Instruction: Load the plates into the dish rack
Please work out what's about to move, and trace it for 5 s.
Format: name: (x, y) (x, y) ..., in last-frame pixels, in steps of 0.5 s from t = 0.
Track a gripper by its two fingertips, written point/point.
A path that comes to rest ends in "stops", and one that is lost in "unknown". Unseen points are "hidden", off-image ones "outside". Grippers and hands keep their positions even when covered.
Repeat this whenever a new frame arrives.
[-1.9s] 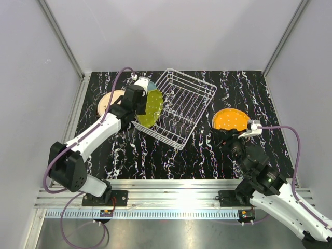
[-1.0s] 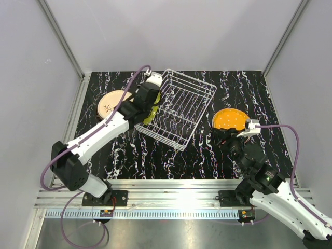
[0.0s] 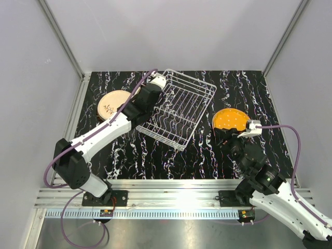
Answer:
robot's left gripper: (141, 95)/(144, 96) (142, 98)/(144, 100) (138, 95)/(151, 100) (126, 85)/(147, 90) (103, 94)/(124, 92) (101, 97)/(120, 94) stops
robot's right gripper: (215, 128)/(222, 128) (216, 128)/(223, 129) (217, 129)/(224, 130) (216, 131)/(224, 133) (214, 132)/(222, 133) (215, 130)/(223, 131) (211, 126)/(217, 126) (216, 123)/(220, 124) (216, 123)/(219, 123) (213, 122)/(217, 122) (214, 125)/(215, 125)

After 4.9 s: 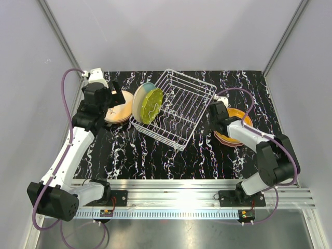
orange dotted plate: (233, 125) (233, 124) (233, 123) (231, 122) (228, 119) (228, 118) (229, 118) (232, 120) (226, 116) (218, 113) (187, 98)
robot's left gripper: (102, 97)/(121, 93) (101, 97)/(120, 93) (119, 96)/(138, 94) (167, 131)/(182, 135) (192, 135)/(208, 140) (210, 130)/(226, 136) (220, 122)/(237, 128) (226, 126)/(230, 127) (212, 122)/(215, 123) (208, 114)/(211, 116) (154, 88)/(158, 89)
robot's right gripper: (214, 125)/(215, 125) (217, 123)/(217, 123) (220, 121)/(220, 121) (220, 119)/(220, 119) (219, 110)/(219, 110) (224, 107)/(224, 107) (226, 107)/(226, 107) (232, 108)/(232, 108) (233, 91)/(235, 92) (247, 95)/(254, 99) (241, 107)/(248, 111)

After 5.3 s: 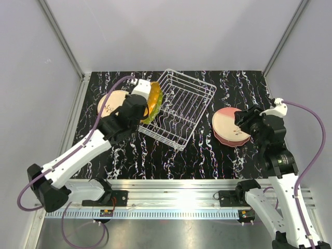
orange dotted plate: (150, 102) (153, 107) (155, 107) hidden hidden hidden (155, 107) stops
robot's left gripper: (135, 102)/(138, 103) (139, 107)/(143, 108) (142, 104)/(145, 105) (144, 105)/(147, 106) (147, 108)/(151, 110) (142, 105)/(153, 108) (120, 91)/(142, 94) (107, 105)/(129, 106) stops
robot's right gripper: (236, 112)/(243, 116) (234, 117)/(241, 121) (233, 118)/(241, 121) (233, 119)/(240, 122) (232, 120)/(240, 123) (231, 120)/(240, 123) (230, 121)/(239, 124) (233, 125)/(242, 130) (226, 131)/(233, 135) (218, 128)/(226, 129) (213, 126)/(224, 127)

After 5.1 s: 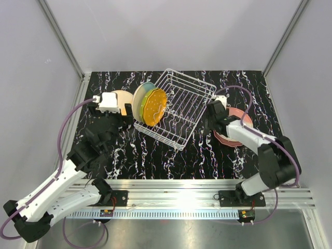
cream and pink plate with twig motif: (232, 125) (232, 125) (232, 125) (233, 125) (236, 128) (235, 131) (233, 134) (229, 136) (229, 140) (236, 147) (241, 159)
dark pink dotted plate: (232, 130) (232, 130) (232, 130) (232, 130) (232, 130) (231, 130) (229, 129) (224, 127) (220, 125) stops
robot's left gripper: (106, 105)/(129, 105) (107, 105)/(130, 106) (108, 105)/(131, 106) (109, 105)/(131, 106) (110, 105)/(132, 107) (112, 105)/(134, 107) (147, 112)/(165, 117) (181, 141)/(196, 149) (202, 149)/(217, 161) (215, 143)/(231, 154) (225, 147)/(227, 149)
robot's right gripper: (210, 124)/(221, 124) (210, 121)/(221, 122) (212, 121)/(222, 122) (213, 123)/(222, 125) (218, 126)/(219, 126) (219, 126)/(219, 126) (215, 120)/(215, 120) (215, 120)/(215, 120) (218, 126)/(218, 126) (221, 127)/(221, 127) (226, 127)/(226, 127)

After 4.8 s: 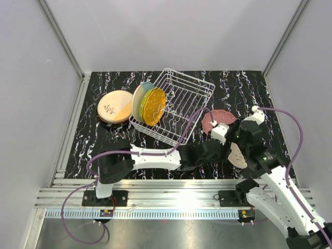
cream and pink plate with twig motif: (240, 151) (240, 161) (240, 164) (240, 164) (241, 165) (238, 164) (234, 163) stops
robot's left gripper: (221, 144)/(230, 149) (213, 145)/(219, 147) (210, 154)/(218, 157) (198, 162)/(207, 165) (197, 162)/(207, 166) (195, 162)/(206, 166) (194, 162)/(205, 166) (201, 160)/(215, 165) (194, 164)/(208, 170) (188, 164)/(202, 169) (187, 164)/(201, 170)
robot's right gripper: (225, 126)/(225, 126) (227, 127)/(227, 127) (227, 135)/(232, 138) (220, 146)/(224, 148) (219, 149)/(226, 153) (219, 150)/(221, 151) (215, 150)/(215, 150) (214, 145)/(214, 145) (212, 148)/(217, 150) (212, 153)/(215, 154) (213, 153)/(213, 153)

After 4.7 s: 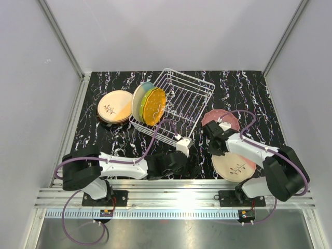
cream and pink plate with twig motif: (234, 163) (232, 163) (229, 160) (227, 159) (223, 158) (213, 156) (185, 138) (148, 90) (151, 101) (157, 103) (156, 105)
robot's left gripper: (187, 164)/(201, 170) (189, 164)/(202, 170) (203, 165)/(216, 169) (210, 165)/(221, 166) (217, 161)/(218, 161) (208, 161)/(209, 162) (184, 144)/(186, 145) (140, 91)/(143, 92) (145, 99)/(147, 100) (152, 102)/(154, 103) (152, 104)/(153, 104)
robot's right gripper: (214, 153)/(214, 153) (211, 152)/(211, 152) (209, 147)/(209, 147) (209, 145)/(209, 145) (210, 142)/(210, 142) (214, 128)/(225, 135) (239, 125)/(250, 134) (233, 131)/(245, 138) (231, 130)/(246, 137) stops

